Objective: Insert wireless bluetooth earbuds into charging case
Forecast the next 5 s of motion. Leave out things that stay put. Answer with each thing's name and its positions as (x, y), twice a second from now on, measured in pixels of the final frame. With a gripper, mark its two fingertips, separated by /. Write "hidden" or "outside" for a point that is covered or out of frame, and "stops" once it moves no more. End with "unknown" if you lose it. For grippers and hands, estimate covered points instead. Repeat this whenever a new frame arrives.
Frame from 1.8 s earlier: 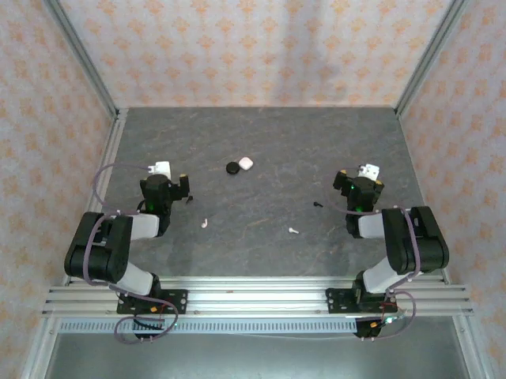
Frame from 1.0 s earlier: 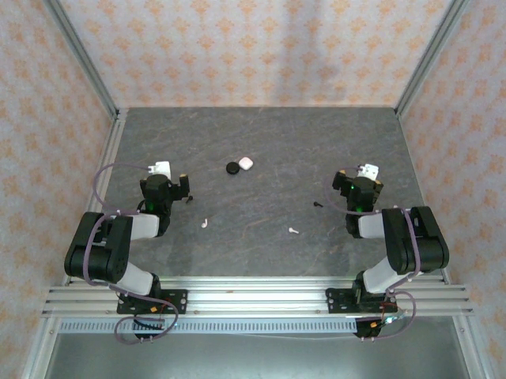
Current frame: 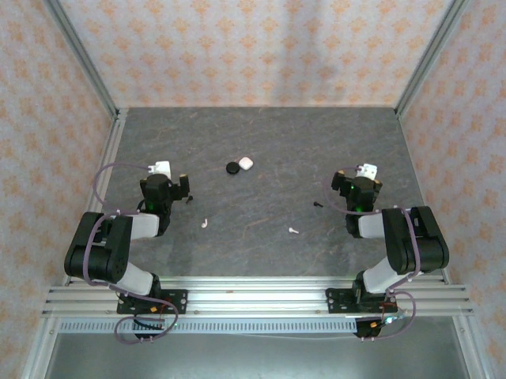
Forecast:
black round charging case: (232, 167) (232, 167) hidden hidden hidden hidden hidden (255, 184) (255, 185) stops
robot's left gripper: (153, 176)/(181, 175) (156, 145)/(185, 142) (213, 167)/(235, 171) (219, 168)/(238, 171) (225, 167)/(241, 169) (228, 167)/(239, 169) (228, 173)/(238, 177) (251, 182)/(259, 191) (252, 182)/(259, 191) (254, 185)/(262, 194) (258, 185)/(265, 194)
robot's right gripper: (341, 174)/(368, 177) (347, 147)/(376, 154) (326, 177)/(351, 185) (328, 190)/(352, 199) (328, 191)/(352, 201) (327, 189)/(351, 199) (315, 172)/(333, 181) (274, 175)/(288, 181) (260, 184)/(274, 189) (255, 183)/(268, 188) (256, 186)/(265, 189)

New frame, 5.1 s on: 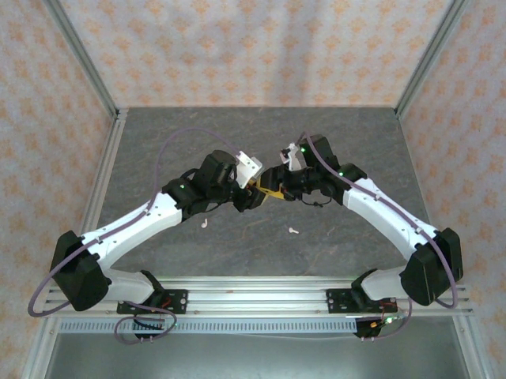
black round charging case: (258, 187) (258, 187) (259, 182) (257, 184) (256, 181) (255, 179) (255, 177) (251, 176) (246, 169) (247, 166) (248, 163)
robot's left gripper: (258, 185)/(265, 194) (256, 187)/(264, 195) (231, 169)/(256, 185) (227, 173)/(241, 188) (244, 179)/(250, 189) (254, 181)/(256, 186) (254, 181)/(254, 182) (246, 181)/(246, 181) (242, 174)/(242, 175) (244, 172)/(244, 172) (247, 167)/(248, 167)
robot's right gripper: (257, 187)/(265, 190) (260, 190)/(262, 191) (261, 181)/(262, 181) (261, 183)/(262, 182) (261, 180)/(262, 179) (260, 180)/(260, 178) (262, 177)/(262, 175) (266, 166)/(272, 164) (262, 165)/(270, 169) (250, 161)/(256, 168) (249, 160)/(251, 163)

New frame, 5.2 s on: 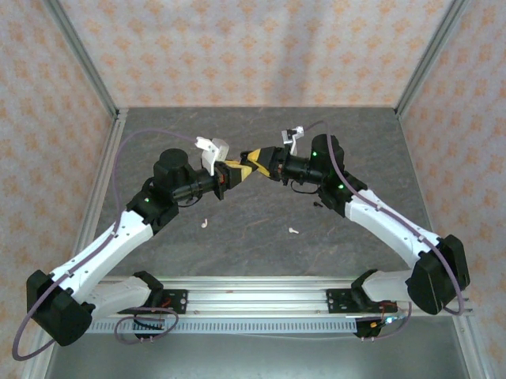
black round charging case: (248, 161) (247, 161) (248, 161) (242, 162) (232, 162) (217, 165) (186, 178) (177, 191) (174, 195) (174, 196) (180, 197)
robot's left gripper: (247, 167)/(247, 167) (248, 165)/(253, 170) (250, 167)/(253, 171) (249, 166)/(253, 171) (249, 168)/(251, 171) (216, 169)/(219, 172) (184, 184)/(188, 186) (175, 197)/(179, 199) (174, 200)/(178, 202) stops
robot's right gripper: (249, 160)/(251, 162) (249, 158)/(250, 159) (249, 162)/(250, 162) (249, 164)/(250, 164) (248, 164)/(251, 165) (261, 153)/(269, 157) (219, 180)/(228, 182) (188, 203)/(197, 204) (184, 197)/(196, 197) (186, 198)/(197, 197) (189, 200)/(197, 198)

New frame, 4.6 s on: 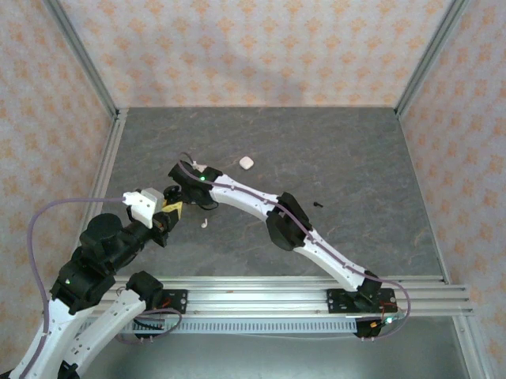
black round charging case: (174, 196) (181, 198) (189, 199) (202, 201) (226, 201) (234, 201) stops
black earbud: hidden hidden hidden (254, 210) (264, 213) stops
robot's left gripper: (173, 201)/(177, 203) (173, 201)/(177, 204) (182, 207)/(185, 210) (203, 204)/(206, 206) (233, 203)/(235, 206) (235, 203)/(237, 207) (236, 206)/(238, 209) (238, 208)/(240, 211) (235, 204)/(237, 207) stops
robot's right gripper: (187, 199)/(197, 198) (192, 200)/(197, 199) (214, 201)/(215, 201) (261, 212)/(266, 211) (265, 215)/(275, 212) (264, 212)/(273, 210) (259, 209)/(268, 206) (262, 214)/(271, 211) stops

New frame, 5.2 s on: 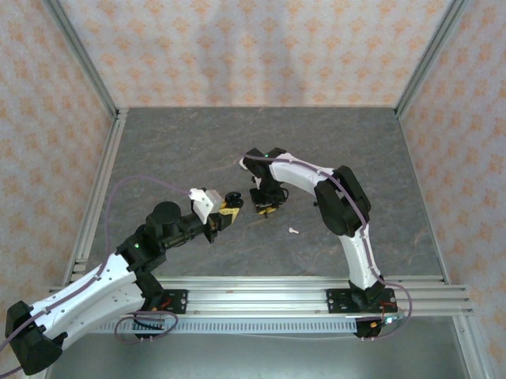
black round charging case: (233, 201) (233, 202) (233, 202) (234, 202) (238, 200) (252, 190) (267, 179) stops
black earbud: (266, 215) (266, 215) (266, 215) (269, 214) (272, 203) (275, 182) hidden hidden hidden hidden hidden
robot's left gripper: (234, 204)/(236, 208) (234, 204)/(236, 208) (233, 205)/(236, 209) (232, 205)/(235, 209) (234, 206)/(237, 209) (257, 191)/(259, 195) (268, 183)/(270, 187) (268, 179)/(270, 183) stops
robot's right gripper: (260, 213)/(265, 212) (260, 213)/(265, 212) (260, 215)/(265, 213) (263, 214)/(265, 213) (268, 209)/(270, 208) (274, 166)/(274, 165) (289, 153)/(290, 152) (279, 156)/(280, 156) (270, 163)/(271, 163) (266, 170)/(266, 169) (264, 173)/(265, 172)

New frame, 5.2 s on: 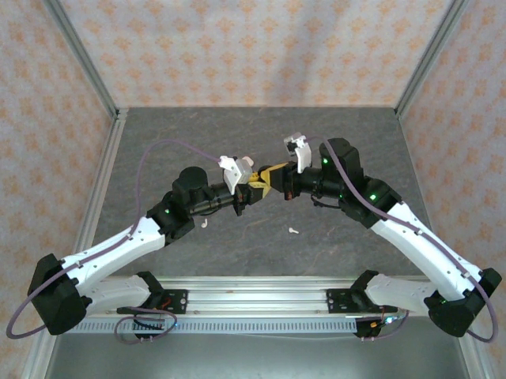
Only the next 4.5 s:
black round charging case: (266, 175) (266, 174) (264, 178) (257, 182) (262, 183) (274, 163) (274, 164) (273, 166) stops
black earbud: hidden hidden (263, 181) (255, 185) (260, 186) (271, 167) (271, 167) (271, 169) stops
robot's left gripper: (267, 178)/(270, 182) (268, 178)/(270, 182) (267, 179)/(269, 183) (257, 186)/(259, 189) (262, 187)/(265, 190) (274, 167)/(276, 171) (274, 167)/(277, 171) (275, 170)/(277, 174) stops
robot's right gripper: (264, 175)/(265, 174) (259, 179)/(266, 172) (266, 166)/(274, 160) (290, 169)/(301, 169) (312, 192)/(323, 195) (316, 200)/(328, 202) (311, 201)/(321, 204) (307, 207)/(316, 210) (313, 200)/(321, 204) (312, 203)/(319, 206)

